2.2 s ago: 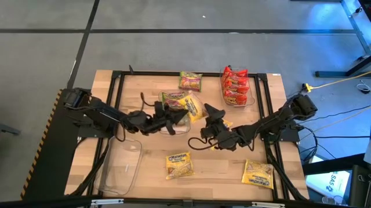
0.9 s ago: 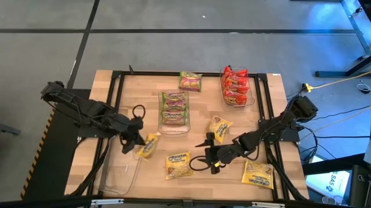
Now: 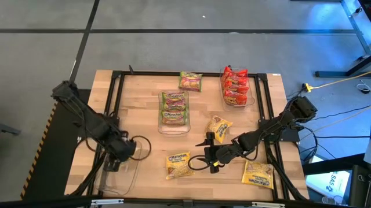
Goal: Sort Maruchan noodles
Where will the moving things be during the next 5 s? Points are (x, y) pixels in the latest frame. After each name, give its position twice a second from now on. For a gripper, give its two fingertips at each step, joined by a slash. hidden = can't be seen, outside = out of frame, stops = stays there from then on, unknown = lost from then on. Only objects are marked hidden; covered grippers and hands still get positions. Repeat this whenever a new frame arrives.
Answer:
clear plastic container: (119, 166) (122, 165) (125, 160) (127, 155) (128, 149) stops
robot's left gripper: (121, 158)/(121, 159) (129, 155)/(129, 155) (133, 147)/(132, 148) (136, 137)/(134, 140) (134, 121)/(133, 124) (140, 122)/(139, 125) (169, 148)/(170, 152) (174, 159)/(176, 165) (170, 168)/(171, 174) (178, 176)/(179, 182) (173, 164)/(175, 169)
robot's right gripper: (197, 158)/(196, 147) (196, 158)/(196, 147) (197, 159)/(196, 148) (197, 159)/(196, 148) (197, 159)/(196, 148) (197, 160)/(196, 149) (201, 159)/(200, 148) (205, 165)/(204, 154) (197, 173)/(197, 163) (194, 173)/(194, 163) (200, 174)/(200, 164)

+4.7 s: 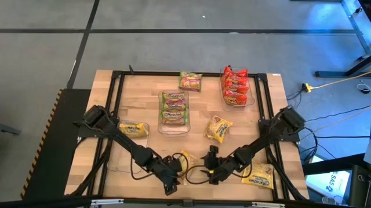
yellow noodle packet: (184, 165) (185, 167) (185, 167) (185, 166) (186, 166) (187, 167) (188, 169) (189, 171) (190, 172) (190, 174) (185, 170)
robot's left gripper: (179, 177)/(180, 183) (174, 159)/(177, 164) (174, 155)/(179, 161) (174, 156)/(178, 162) (175, 161)/(179, 165) (178, 163)/(182, 167) (184, 166)/(187, 170) (185, 166)/(187, 169) (185, 169)/(186, 171) stops
robot's right gripper: (199, 171)/(200, 161) (198, 176)/(199, 166) (197, 174)/(198, 164) (195, 170)/(197, 160) (195, 169)/(197, 159) (195, 169)/(196, 159) (195, 169)/(196, 159) (195, 169)/(196, 159) (195, 174)/(196, 164) (197, 177)/(197, 166) (207, 178)/(207, 168)

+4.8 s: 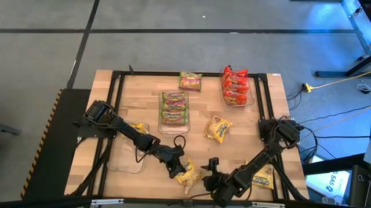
yellow noodle packet: (190, 175) (177, 163) (161, 150) (138, 135) (133, 137) stops
robot's left gripper: (185, 171)/(185, 172) (181, 168)/(181, 168) (158, 149)/(158, 149) (132, 133)/(132, 133) (129, 139)/(129, 139) (131, 136)/(131, 137) (130, 138)/(130, 143) (159, 149)/(158, 155) (181, 164)/(180, 170) (186, 165)/(186, 171) (186, 166)/(186, 172)
robot's right gripper: (201, 178)/(201, 168) (209, 176)/(210, 167) (208, 176)/(209, 166) (204, 172)/(206, 162) (203, 171)/(205, 162) (203, 172)/(205, 162) (203, 172)/(205, 162) (213, 173)/(215, 163) (238, 177)/(240, 166) (250, 178)/(256, 171) (252, 175)/(260, 170)

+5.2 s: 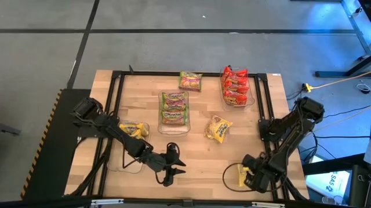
yellow noodle packet: (253, 174) (228, 172) (217, 172) (216, 172) (211, 168) (201, 166) (200, 167) (200, 167) (198, 167) (197, 168) (195, 169)
robot's left gripper: (186, 166)/(186, 172) (186, 165)/(186, 171) (187, 164)/(187, 170) (198, 167)/(198, 173) (200, 175)/(200, 180) (191, 181)/(191, 187) (190, 177)/(190, 183) (192, 173)/(192, 179) (192, 172)/(192, 178) (190, 172)/(190, 178) (189, 174)/(189, 180)
robot's right gripper: (247, 175)/(253, 167) (230, 176)/(228, 166) (216, 180)/(215, 168) (230, 194)/(231, 183) (216, 172)/(219, 162) (217, 165)/(220, 155) (209, 165)/(210, 158) (204, 166)/(208, 157) (198, 171)/(201, 162) (193, 175)/(194, 167) (194, 175)/(194, 168)

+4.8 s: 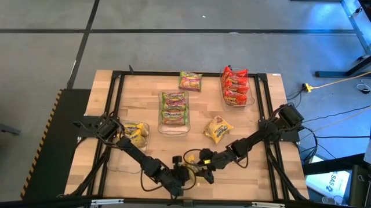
yellow noodle packet: (196, 169) (194, 168) (192, 168) (191, 168) (191, 168) (191, 170) (192, 171) (191, 173) (185, 173) (158, 160) (137, 148)
robot's left gripper: (190, 172)/(191, 177) (181, 177)/(181, 183) (182, 176)/(181, 182) (187, 159)/(188, 168) (188, 164)/(189, 172) (185, 167)/(185, 172) (184, 169)/(185, 172) (184, 170)/(184, 172) (180, 170)/(180, 171) (152, 158)/(152, 160) (127, 143)/(127, 145)
robot's right gripper: (194, 175)/(194, 167) (193, 173)/(193, 169) (188, 170)/(188, 165) (189, 172)/(188, 168) (188, 171)/(188, 167) (188, 171)/(188, 167) (187, 171)/(187, 162) (197, 169)/(197, 161) (201, 173)/(200, 165) stops

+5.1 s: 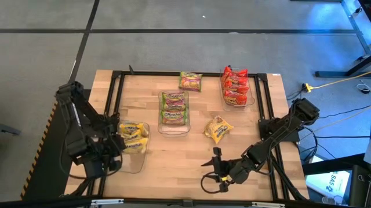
yellow noodle packet: (219, 129) (219, 129) (219, 129) (219, 129) (219, 129) (218, 130) (213, 138) (209, 155) stops
robot's left gripper: (126, 144)/(127, 146) (131, 145)/(131, 147) (127, 141)/(129, 146) (131, 144)/(133, 151) (156, 155)/(157, 163) (170, 157)/(171, 163) (171, 159)/(173, 165) (175, 163)/(175, 170) (192, 167)/(193, 174) (195, 165)/(196, 171) (195, 164)/(196, 170)
robot's right gripper: (202, 175)/(202, 167) (201, 175)/(201, 167) (201, 176)/(200, 168) (199, 172)/(199, 164) (217, 142)/(220, 135) (212, 127)/(216, 124) (209, 139)/(212, 134) (210, 169)/(209, 162) (222, 170)/(222, 164) (218, 164)/(220, 159) (215, 167)/(220, 158)

